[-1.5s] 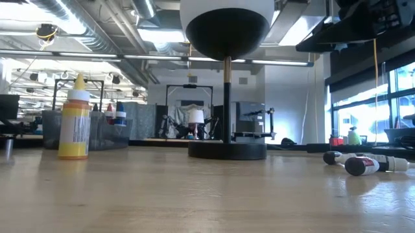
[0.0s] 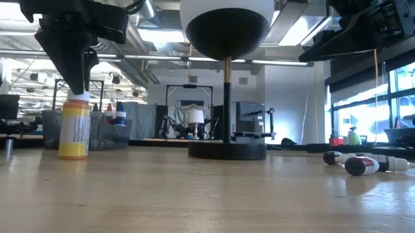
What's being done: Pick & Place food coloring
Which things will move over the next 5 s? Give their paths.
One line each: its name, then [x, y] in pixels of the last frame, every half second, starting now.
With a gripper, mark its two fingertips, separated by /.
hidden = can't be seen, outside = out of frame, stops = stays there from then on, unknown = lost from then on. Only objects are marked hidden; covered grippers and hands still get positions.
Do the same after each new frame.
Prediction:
yellow squeeze bottle: [75, 121] [82, 105] [89, 90] [96, 74] [100, 92] [104, 110] [106, 121] stops
robot's left gripper: [85, 100]/[81, 95] [81, 110]/[77, 108] [82, 97]/[78, 94] [97, 62]/[100, 62] [106, 72]/[112, 72] [104, 98]/[110, 100] [100, 111]/[107, 113] [104, 111]/[112, 113] [103, 105]/[110, 108] [120, 82]/[127, 80] [166, 27]/[166, 17]
robot's right gripper: [317, 53]/[299, 60] [318, 56]/[301, 62] [318, 56]/[301, 62] [319, 57]/[300, 62] [319, 58]/[301, 63] [322, 62]/[303, 66] [323, 64]/[304, 69] [324, 65]/[305, 70] [324, 65]/[305, 70] [325, 65]/[306, 72] [357, 45]/[322, 63]

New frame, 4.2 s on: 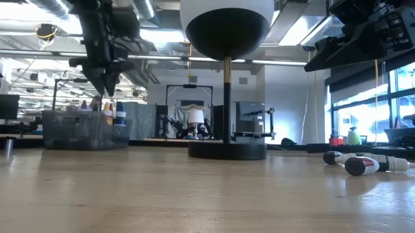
small dark food coloring bottle: [335, 158] [335, 158] [335, 158] [335, 158] [334, 158] [333, 158] [308, 124] [282, 91] [256, 57] [252, 74] [250, 71]
robot's left gripper: [103, 95]/[111, 97] [145, 62]/[150, 57] [171, 20]/[171, 9] [180, 39]/[181, 30] [180, 39]/[181, 30] [180, 40]/[181, 30] [179, 38]/[178, 27] [188, 63]/[185, 58] [225, 69]/[226, 69] [244, 67]/[247, 66] [244, 68]/[247, 67]
robot's right gripper: [324, 65]/[305, 70] [334, 62]/[313, 74] [333, 71]/[307, 81] [336, 134]/[314, 132] [341, 158]/[324, 153] [340, 165]/[326, 161] [314, 145]/[309, 144] [254, 74]/[251, 77] [257, 59]/[252, 63] [252, 78]/[248, 81] [250, 74]/[245, 78]

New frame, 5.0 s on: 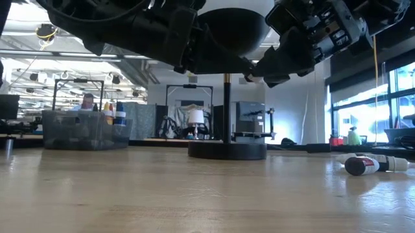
small dark food coloring bottle: [250, 71] [250, 71] [244, 71] [202, 71] [128, 74] [107, 94] [85, 114] [77, 122] [77, 126] [77, 126] hidden
small red food coloring bottle: [354, 159] [354, 159] [354, 159] [354, 159] [354, 159] [354, 159] [354, 159] [354, 159] [354, 159] [346, 154] [307, 125]
robot's left gripper: [244, 68]/[247, 67] [245, 67]/[247, 66] [245, 66]/[247, 66] [199, 63]/[200, 64] [123, 71]/[125, 72] [83, 107]/[87, 109] [75, 115]/[80, 117] [76, 115]/[80, 118] [75, 114]/[81, 118] [75, 115]/[81, 118] [97, 98]/[102, 100]
robot's right gripper: [250, 74]/[245, 78] [250, 74]/[245, 78] [256, 82]/[248, 88] [293, 115]/[280, 120] [314, 131]/[301, 134] [317, 133]/[304, 137] [335, 127]/[317, 136] [357, 148]/[344, 153] [368, 153]/[351, 154] [367, 166]/[357, 165] [351, 157]/[345, 156]

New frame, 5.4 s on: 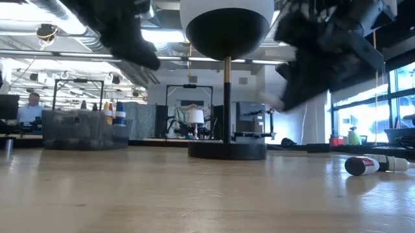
small red food coloring bottle: [276, 103] [249, 60] [244, 49] [243, 50] [239, 48] [232, 59] [208, 69] [127, 85] [88, 106] [77, 117] [77, 117]
robot's left gripper: [157, 70]/[158, 67] [207, 61]/[205, 53] [227, 68]/[231, 64] [236, 48]/[239, 40] [238, 43]/[240, 37] [238, 41]/[239, 39] [214, 66]/[215, 65] [130, 76]/[133, 77] [82, 113]/[86, 115] stops
robot's right gripper: [283, 111]/[279, 111] [251, 60]/[246, 63] [250, 59]/[246, 62] [246, 61]/[243, 64] [242, 55]/[239, 58] [243, 56]/[239, 59] [291, 103]/[280, 107] [353, 134]/[343, 136] [354, 132]/[344, 136] [379, 149]/[368, 154] [385, 149]/[363, 150]

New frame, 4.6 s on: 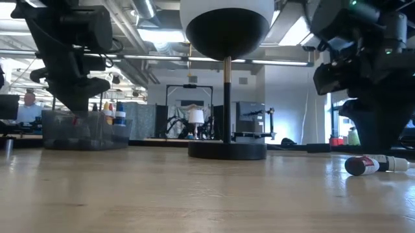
dark bottle with white cap: [385, 163] [385, 163] [385, 163] [379, 161] [319, 121] [275, 86] [266, 78] [265, 78] [264, 77] [263, 76] [243, 78]
robot's left gripper: [80, 115]/[85, 117] [80, 115]/[86, 117] [81, 116]/[89, 118] [117, 91]/[124, 92] [157, 81]/[163, 76] [214, 94]/[214, 93] [250, 73]/[251, 81] [254, 70]/[253, 79] [256, 69]/[255, 76] [258, 66]/[257, 70] [256, 69]/[256, 73]
robot's right gripper: [385, 151]/[371, 155] [385, 151]/[364, 152] [393, 174]/[371, 170] [383, 172]/[375, 170] [321, 132]/[314, 131] [273, 79]/[265, 82] [263, 79]/[256, 84] [263, 80]/[256, 84] [261, 78]/[255, 83] [260, 77]/[254, 82] [263, 81]/[254, 87]

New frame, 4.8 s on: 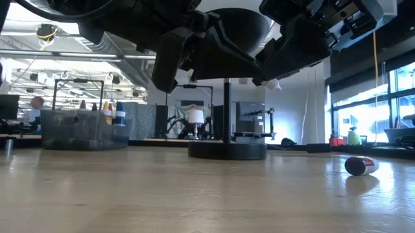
dark bottle with white cap: [263, 75] [213, 82] [163, 85] [116, 84] [75, 109] [77, 115] hidden hidden hidden hidden hidden
dark bottle with red-white label: [362, 166] [362, 166] [362, 166] [362, 166] [362, 166] [359, 166] [351, 165] [346, 164] stops
robot's left gripper: [257, 66]/[257, 71] [237, 90]/[237, 95] [165, 79]/[165, 81] [107, 78]/[110, 80] [74, 109]/[77, 112] [79, 118]/[83, 121] stops
robot's right gripper: [261, 79]/[254, 83] [282, 100]/[267, 104] [351, 115]/[321, 124] [369, 141]/[335, 144] [377, 142]/[338, 144] [382, 164]/[344, 162] [372, 171]/[356, 169] [365, 169]/[357, 168] [365, 169]/[357, 168] [365, 169]/[356, 168] [374, 170]/[349, 167]

